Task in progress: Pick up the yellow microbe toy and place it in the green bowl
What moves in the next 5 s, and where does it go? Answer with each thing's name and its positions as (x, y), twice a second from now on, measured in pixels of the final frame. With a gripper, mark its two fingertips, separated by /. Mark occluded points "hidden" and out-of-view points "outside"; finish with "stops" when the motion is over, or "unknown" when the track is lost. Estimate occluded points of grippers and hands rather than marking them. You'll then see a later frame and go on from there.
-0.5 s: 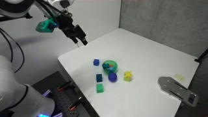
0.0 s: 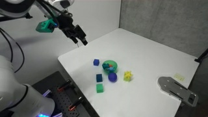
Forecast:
gripper: (86, 45)/(77, 43) (85, 45)/(76, 43) (81, 45)/(72, 43) (83, 43)/(74, 39) (88, 43)/(80, 38) (98, 46)/(91, 40) (109, 53)/(103, 47) (120, 58)/(113, 51) (124, 59)/(117, 53) (127, 61)/(121, 54) (128, 70)/(124, 63)

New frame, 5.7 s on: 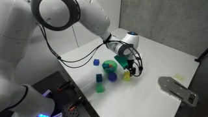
yellow spiky microbe toy: (128, 74) (128, 74) (128, 74) (128, 71) (124, 63) (117, 62) (112, 63) stops
gripper: (130, 76)/(125, 70) (132, 77)/(125, 71) (130, 78)/(125, 73) (130, 73)/(126, 70) (125, 65)/(122, 63) (116, 62)/(114, 61) (112, 63)/(110, 62) (113, 64)/(108, 60) (115, 62)/(109, 57) (118, 54)/(112, 49) (117, 49)/(110, 43)

